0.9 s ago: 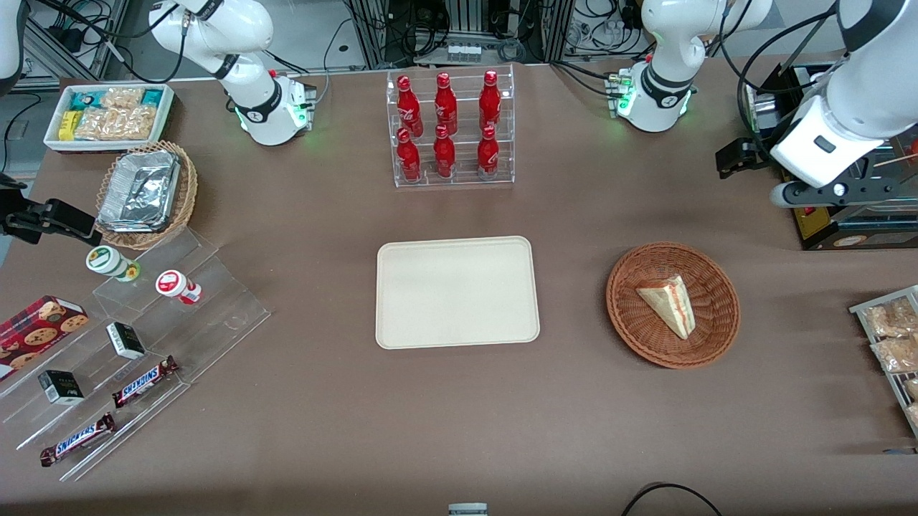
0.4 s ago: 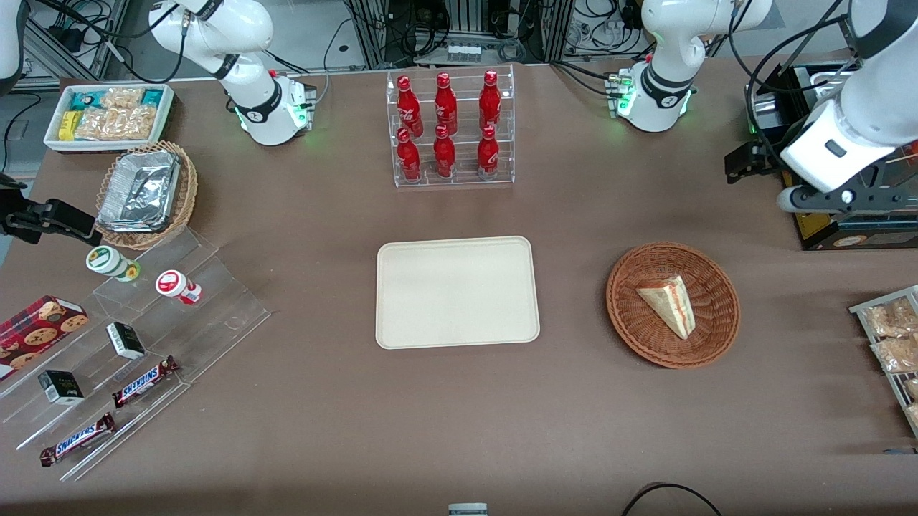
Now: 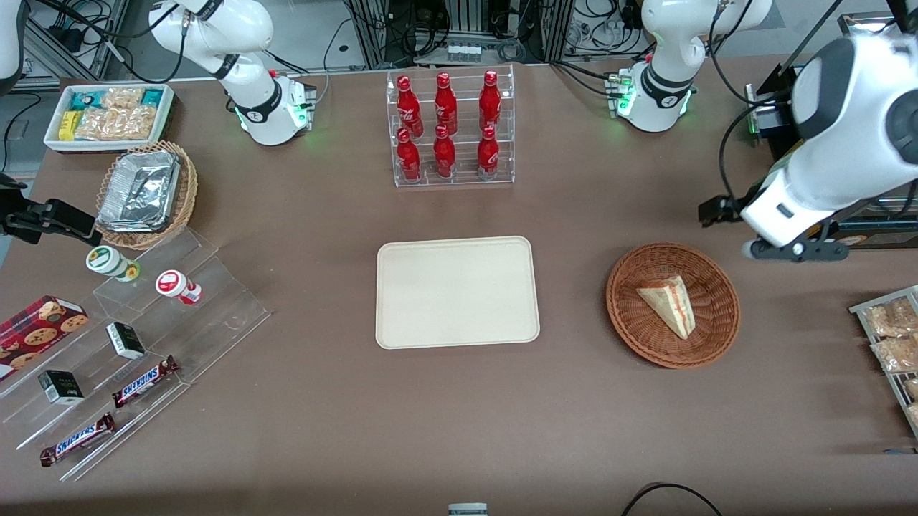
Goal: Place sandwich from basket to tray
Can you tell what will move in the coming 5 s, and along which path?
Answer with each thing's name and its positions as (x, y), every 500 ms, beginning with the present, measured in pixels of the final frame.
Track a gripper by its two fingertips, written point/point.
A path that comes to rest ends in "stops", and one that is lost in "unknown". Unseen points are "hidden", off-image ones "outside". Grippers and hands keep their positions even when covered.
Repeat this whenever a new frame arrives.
wrapped triangular sandwich: (668, 305) (668, 305) (668, 305) (668, 305) (668, 305) (668, 305) (670, 301) (607, 296) (523, 293) (474, 290) (464, 293)
gripper: (706, 222)/(759, 222) (684, 253)/(730, 253) (681, 266)/(722, 256) (673, 289)/(705, 269) (659, 301)/(688, 279) (659, 299)/(677, 286) (668, 290)/(676, 285) (603, 279)/(609, 277) (514, 275)/(521, 274) (463, 272)/(469, 271) (458, 276)/(464, 275)

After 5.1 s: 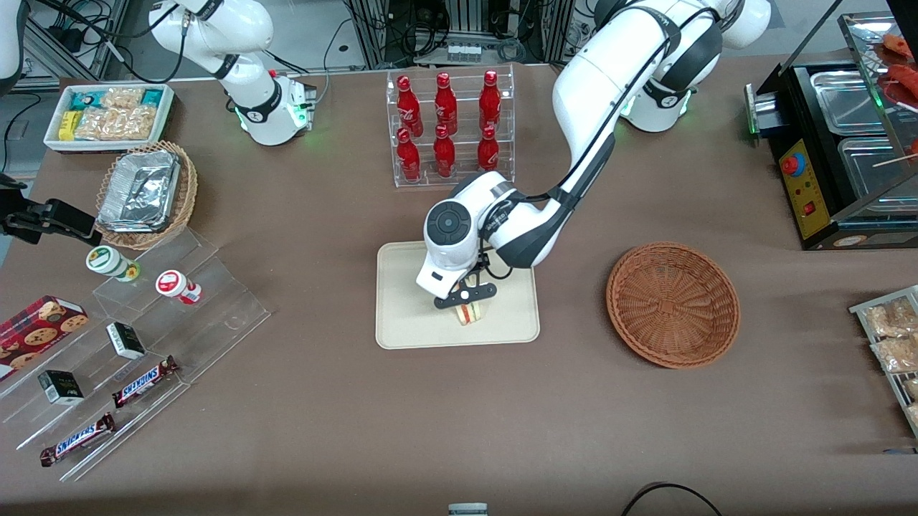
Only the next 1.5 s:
gripper: (455, 278)/(465, 276) (435, 276)/(474, 267) (489, 279)/(534, 274) (590, 289)/(638, 289)

